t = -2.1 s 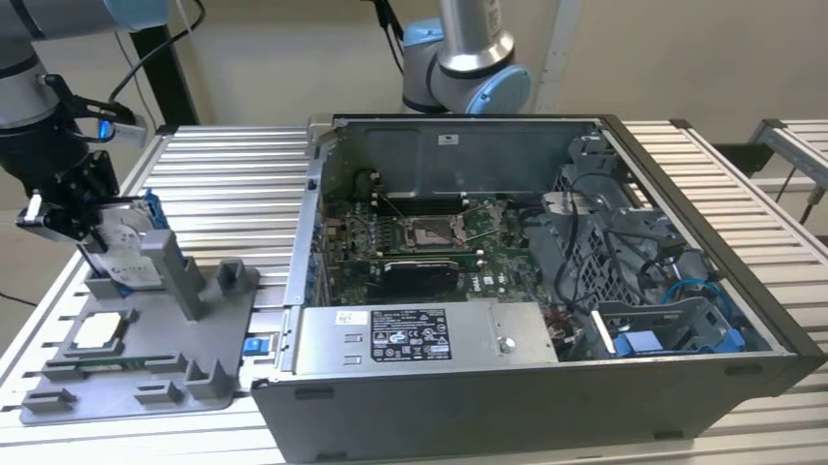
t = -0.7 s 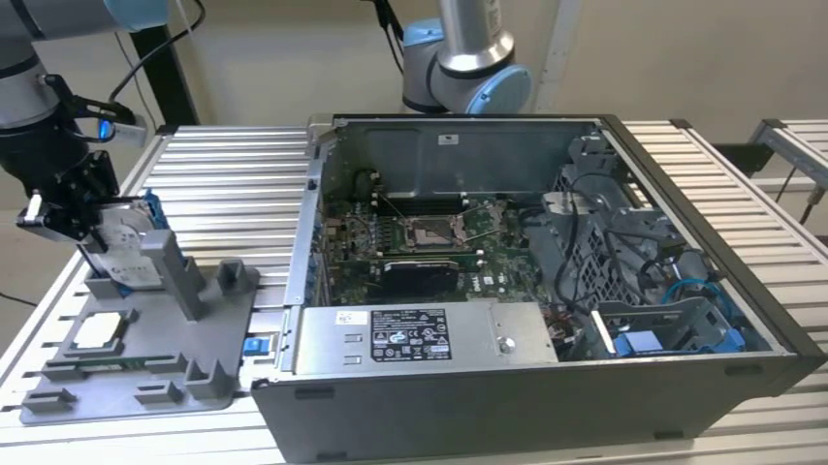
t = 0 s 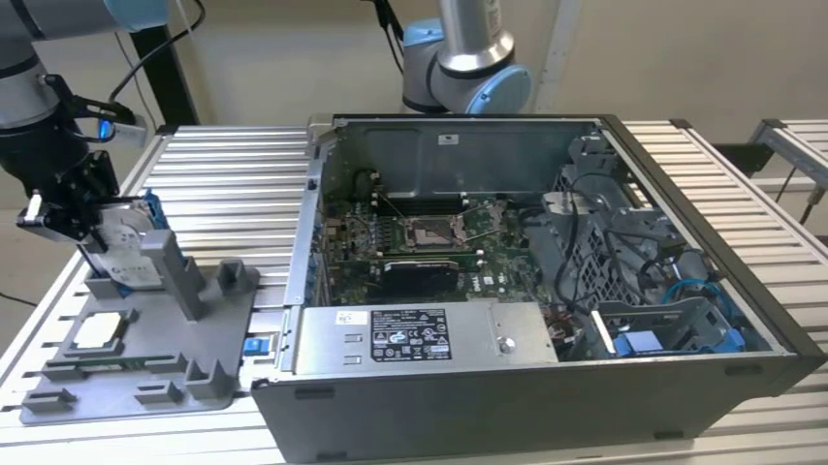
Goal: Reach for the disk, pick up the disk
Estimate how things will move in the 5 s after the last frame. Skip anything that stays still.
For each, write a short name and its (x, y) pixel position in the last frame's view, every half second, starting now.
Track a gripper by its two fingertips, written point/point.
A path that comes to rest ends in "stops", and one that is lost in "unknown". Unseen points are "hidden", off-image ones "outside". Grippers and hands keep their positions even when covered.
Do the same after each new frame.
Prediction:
hard disk in blue caddy: (132, 244) (132, 244) (130, 242) (126, 237) (122, 232) (118, 227) (114, 222) (111, 217) (107, 212) (104, 207) (100, 202)
gripper: (108, 249)/(108, 249) (108, 249)/(108, 249) (107, 246)/(107, 246) (102, 239)/(102, 239) (98, 234)/(98, 234) (94, 228)/(94, 228) (90, 222)/(90, 222) (88, 220)/(88, 220) (83, 214)/(83, 214) (76, 206)/(76, 206) (72, 202)/(72, 202)

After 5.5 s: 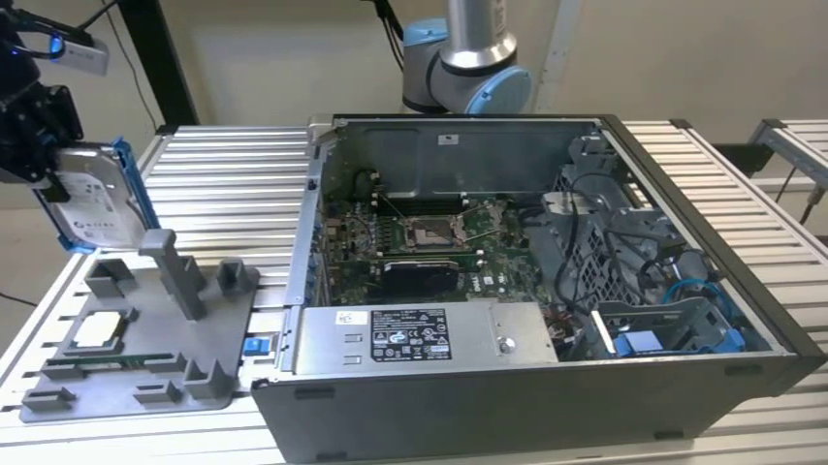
hard disk in blue caddy: (97, 196) (95, 193) (94, 189) (88, 179) (81, 168) (75, 155) (71, 144) (67, 134) (64, 124) (60, 114) (56, 104)
gripper: (69, 198)/(69, 198) (67, 196)/(67, 196) (69, 192)/(69, 192) (63, 187)/(63, 187) (51, 171)/(51, 171) (41, 156)/(41, 156) (37, 147)/(37, 147) (32, 136)/(32, 136) (18, 116)/(18, 116) (4, 96)/(4, 96) (4, 94)/(4, 94)

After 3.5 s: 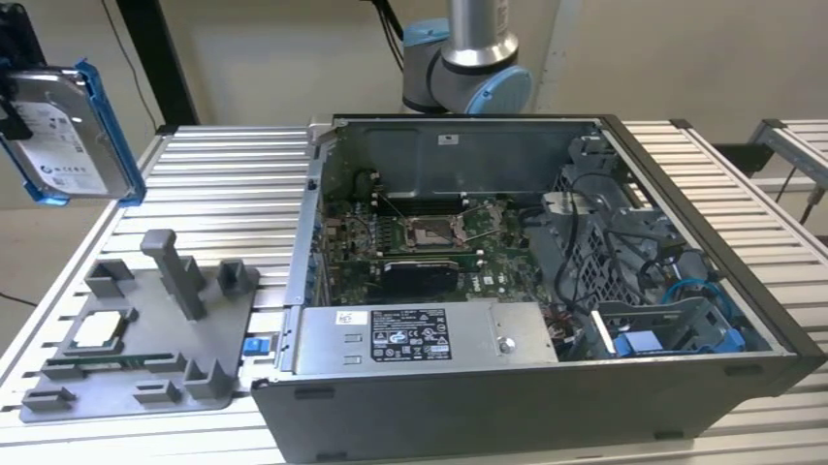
hard disk in blue caddy: (67, 134) (64, 124) (60, 114) (56, 104) (52, 94) (57, 91) (62, 90) (60, 87) stops
gripper: (32, 136)/(32, 136) (18, 116)/(18, 116) (4, 96)/(4, 96) (4, 94)/(4, 94) (7, 94)/(7, 94) (19, 94)/(19, 94) (24, 94)/(24, 94) (22, 91)/(22, 91) (18, 85)/(18, 85) stops

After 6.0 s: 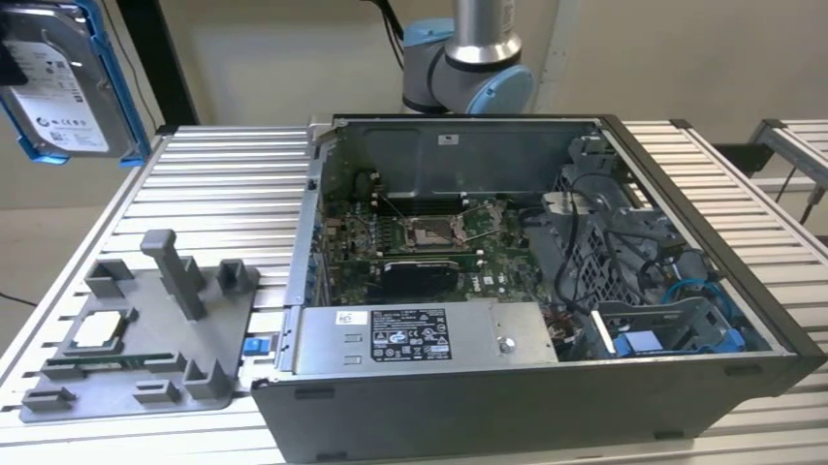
hard disk in blue caddy: (66, 83) (85, 83) (106, 83) (127, 83) (148, 83) (169, 84) (184, 86) (198, 87) (208, 88) (217, 89) (222, 89)
gripper: (28, 84)/(28, 84) (51, 84)/(51, 84) (73, 84)/(73, 84) (94, 83)/(94, 83) (115, 84)/(115, 84) (138, 85)/(138, 85) (154, 86)/(154, 86) (168, 87)/(168, 87) (180, 88)/(180, 88) (189, 89)/(189, 89) (196, 89)/(196, 89)

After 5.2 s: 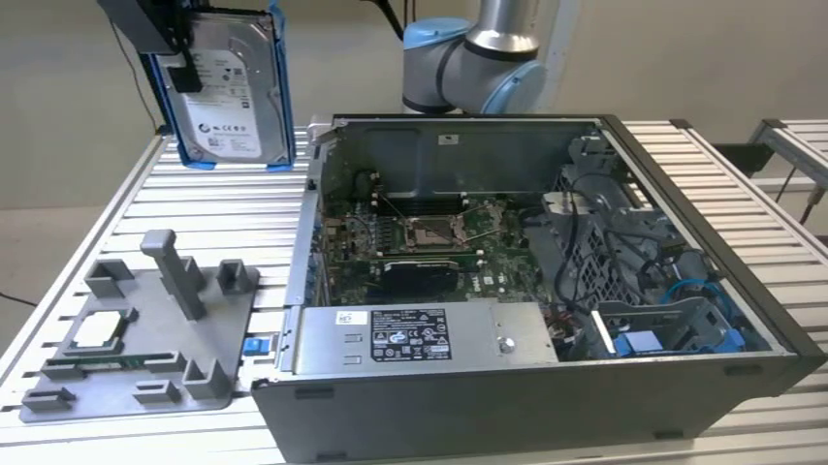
hard disk in blue caddy: (224, 89) (224, 89) (224, 91) (225, 94) (242, 97) (260, 100) (277, 104) (294, 107) (313, 111) (333, 115) (352, 119)
gripper: (196, 89)/(196, 89) (196, 89)/(196, 89) (197, 90)/(197, 90) (199, 94)/(199, 94) (208, 96)/(208, 96) (224, 99)/(224, 99) (243, 103)/(243, 103) (263, 106)/(263, 106) (282, 110)/(282, 110) (301, 114)/(301, 114) (320, 118)/(320, 118)

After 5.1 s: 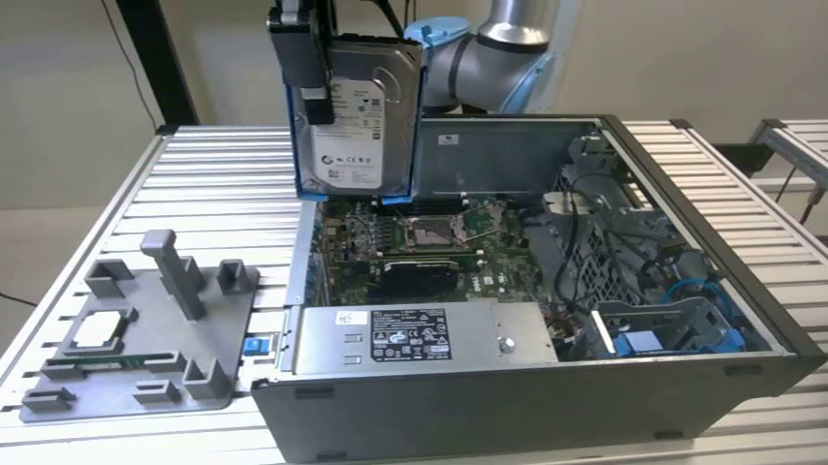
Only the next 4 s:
hard disk in blue caddy: (356, 120) (375, 125) (393, 129) (411, 134) (428, 138) (447, 144) (466, 150) (487, 156) (508, 163)
gripper: (324, 119)/(324, 119) (343, 123)/(343, 123) (359, 128)/(359, 128) (376, 133)/(376, 133) (393, 138)/(393, 138) (411, 143)/(411, 143) (429, 149)/(429, 149) (447, 155)/(447, 155) (465, 161)/(465, 161)

